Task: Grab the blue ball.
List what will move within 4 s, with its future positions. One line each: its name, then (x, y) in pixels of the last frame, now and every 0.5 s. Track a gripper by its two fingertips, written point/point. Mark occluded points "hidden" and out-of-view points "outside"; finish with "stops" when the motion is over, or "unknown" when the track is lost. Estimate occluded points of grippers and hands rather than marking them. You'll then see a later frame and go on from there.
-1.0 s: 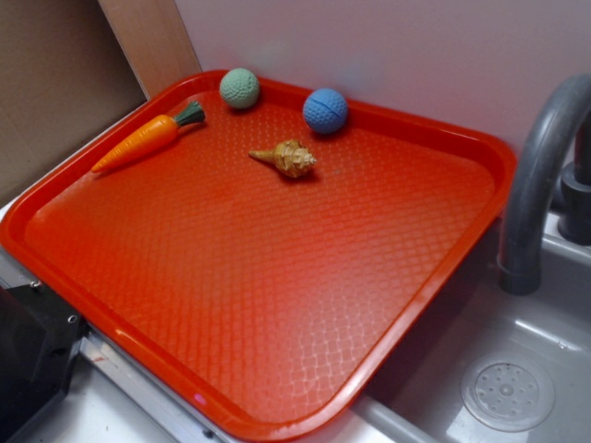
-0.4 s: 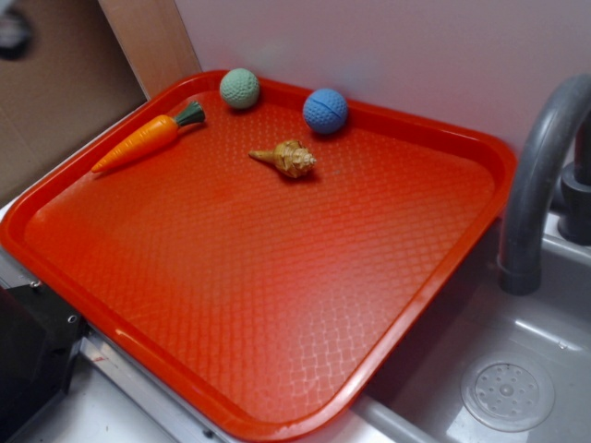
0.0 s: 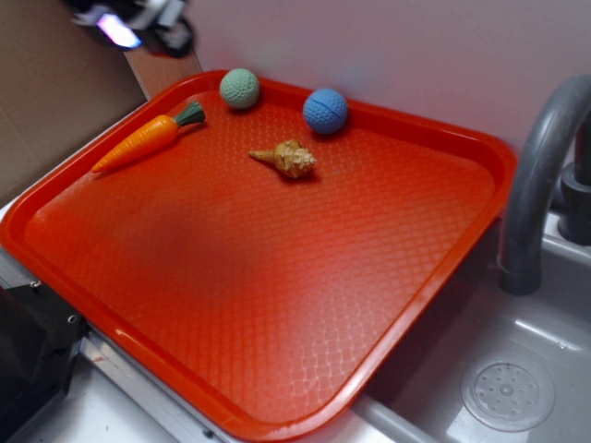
blue dimpled ball: (325, 111) (325, 111) (325, 111) (325, 111) (325, 111) (325, 111) (328, 113) (327, 116) (245, 43)
robot's right gripper: (143, 42)/(186, 46) (233, 63)/(281, 77) (255, 64)/(301, 76) (239, 48)/(288, 57) (253, 60)/(302, 70) (299, 87)/(348, 98) (314, 106)/(364, 121) (331, 121)/(367, 131) (249, 44)/(282, 56)

